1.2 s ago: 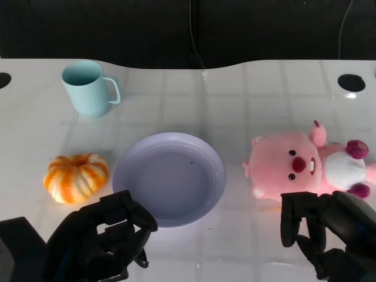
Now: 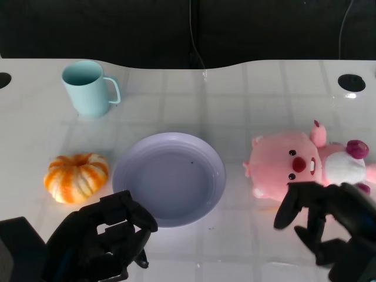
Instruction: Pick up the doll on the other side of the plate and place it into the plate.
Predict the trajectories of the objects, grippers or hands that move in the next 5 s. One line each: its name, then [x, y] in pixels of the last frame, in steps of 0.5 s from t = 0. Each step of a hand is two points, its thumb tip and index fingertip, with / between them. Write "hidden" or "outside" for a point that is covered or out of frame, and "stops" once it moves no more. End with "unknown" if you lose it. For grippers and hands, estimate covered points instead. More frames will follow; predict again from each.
pink plush doll: [311, 168] [311, 168] [311, 168] [311, 168] [310, 165] [308, 158] [306, 151] [306, 148] [306, 148] [301, 140] [272, 131]
hand on the right: [296, 228]/[278, 226] [316, 197]/[300, 151] [326, 188]/[315, 135] [333, 185]/[328, 135] [328, 182]/[323, 140] [322, 176]/[314, 140] [319, 166]/[310, 134] [319, 166]/[308, 132] [321, 168]/[310, 131] [318, 161]/[307, 120] [293, 150]/[277, 107]

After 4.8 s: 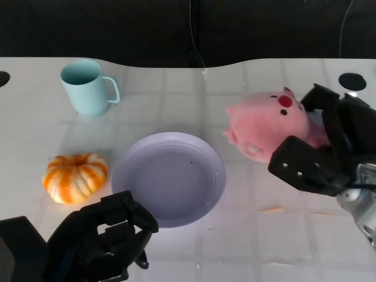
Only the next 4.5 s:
pink plush doll: [295, 129] [236, 137] [178, 154] [163, 158] [162, 162] stops
purple plate: [169, 179] [169, 179] [166, 179] [157, 179] stops
hand on the left: [147, 232]/[156, 229] [152, 234]/[160, 231] [157, 235]/[166, 233] [158, 237]/[167, 234] [157, 237]/[166, 234] [155, 240]/[164, 237] [156, 237]/[164, 234] [152, 231]/[160, 228] [149, 232]/[157, 229] [149, 234]/[157, 231]
hand on the right: [313, 153]/[300, 107] [260, 150]/[240, 111] [202, 157]/[186, 124] [186, 158]/[171, 126] [185, 164]/[169, 121] [197, 177]/[174, 125] [244, 207]/[222, 162] [274, 236]/[252, 232] [295, 236]/[281, 244] [295, 239]/[283, 246]

